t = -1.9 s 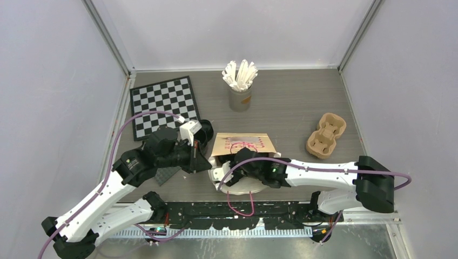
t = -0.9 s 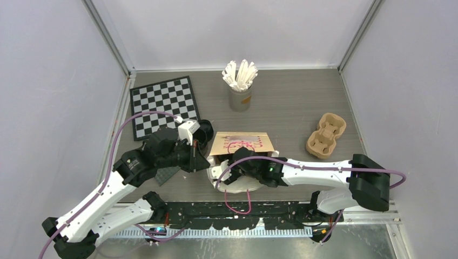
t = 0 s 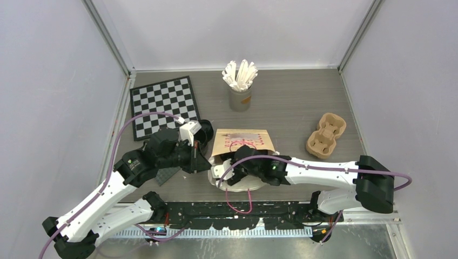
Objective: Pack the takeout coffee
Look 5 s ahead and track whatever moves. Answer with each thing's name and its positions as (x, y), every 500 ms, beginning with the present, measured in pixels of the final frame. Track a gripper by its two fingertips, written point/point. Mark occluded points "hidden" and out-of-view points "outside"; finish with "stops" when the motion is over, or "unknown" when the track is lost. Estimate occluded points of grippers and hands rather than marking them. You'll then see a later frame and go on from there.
paper bag with pink handles: (242, 160) (242, 159) (242, 158) (242, 157) (243, 157) (243, 156) (243, 156) (243, 155) (242, 154) (241, 151) (241, 150)
robot's right gripper: (234, 164)/(230, 145) (234, 164)/(231, 145) (233, 164)/(230, 144) (233, 165)/(230, 144) (233, 163)/(232, 145) (233, 156)/(233, 153) (226, 155)/(226, 154) (221, 153)/(221, 152) (219, 150)/(220, 150) (220, 145)/(220, 145) (220, 143)/(220, 143)

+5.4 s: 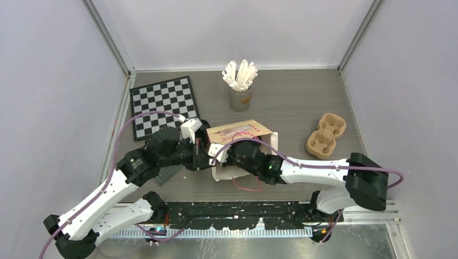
paper bag with pink handles: (242, 150) (244, 149) (245, 149) (244, 145) (239, 145) (233, 147) stops
coffee cup with black lid: hidden (228, 152) (228, 153) (230, 156) (228, 158) (225, 161) stops
coffee cup with black lid: hidden hidden hidden (250, 146) (247, 145) (242, 146) stops
robot's left gripper: (215, 163)/(215, 163) (218, 162)/(218, 162) (219, 160)/(219, 160) (220, 156)/(220, 156) (219, 153)/(219, 153) (209, 152)/(211, 152) (186, 140)/(204, 141) (172, 137)/(194, 142) (167, 139)/(190, 144) stops
robot's right gripper: (224, 145)/(224, 145) (232, 149)/(232, 149) (239, 150)/(239, 149) (243, 140)/(243, 140) (249, 129)/(250, 128) (255, 115)/(259, 110) (261, 92)/(276, 88) (252, 68)/(261, 67) (241, 79)/(250, 76) (238, 80)/(245, 78) (241, 77)/(242, 77)

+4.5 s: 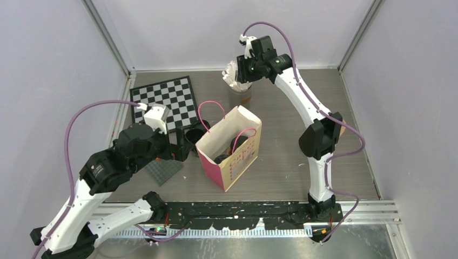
robot's right gripper: (238, 80)/(245, 78) (241, 77)/(242, 76) (244, 72)/(244, 72) (247, 62)/(248, 62) (242, 68)/(243, 68) (248, 75)/(253, 74) (251, 77)/(255, 76) (253, 76)/(257, 76) (253, 76)/(256, 76) (250, 78)/(254, 78) (252, 79)/(252, 79)

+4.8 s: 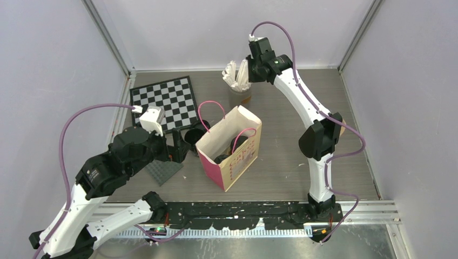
white wrapped straw: (245, 83) (247, 83) (267, 68) (276, 91) (256, 114) (237, 132) (231, 141) stops
robot's right gripper: (250, 79)/(253, 79) (255, 73)/(255, 73) (282, 61)/(282, 61) (303, 87)/(303, 87) (276, 114)/(277, 114) (250, 119)/(251, 119) (250, 95)/(257, 94) (251, 72)/(258, 73) (250, 71)/(255, 71) (248, 77)/(252, 77) (252, 73)/(252, 73)

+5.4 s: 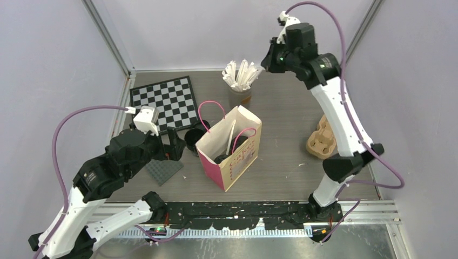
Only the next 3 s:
white wrapped straw: (251, 79) (257, 91) (255, 107) (242, 128) (229, 149) stops
robot's left gripper: (162, 137)/(186, 141) (169, 134)/(193, 138) (173, 132)/(197, 138) (173, 133)/(196, 138) (170, 133)/(193, 138) (170, 124)/(194, 128) (167, 118)/(191, 123)
robot's right gripper: (263, 64)/(263, 64) (283, 66)/(283, 66) (280, 97)/(280, 97) (258, 112)/(258, 112) (240, 114)/(245, 114) (259, 94)/(279, 92) (288, 99)/(308, 101)

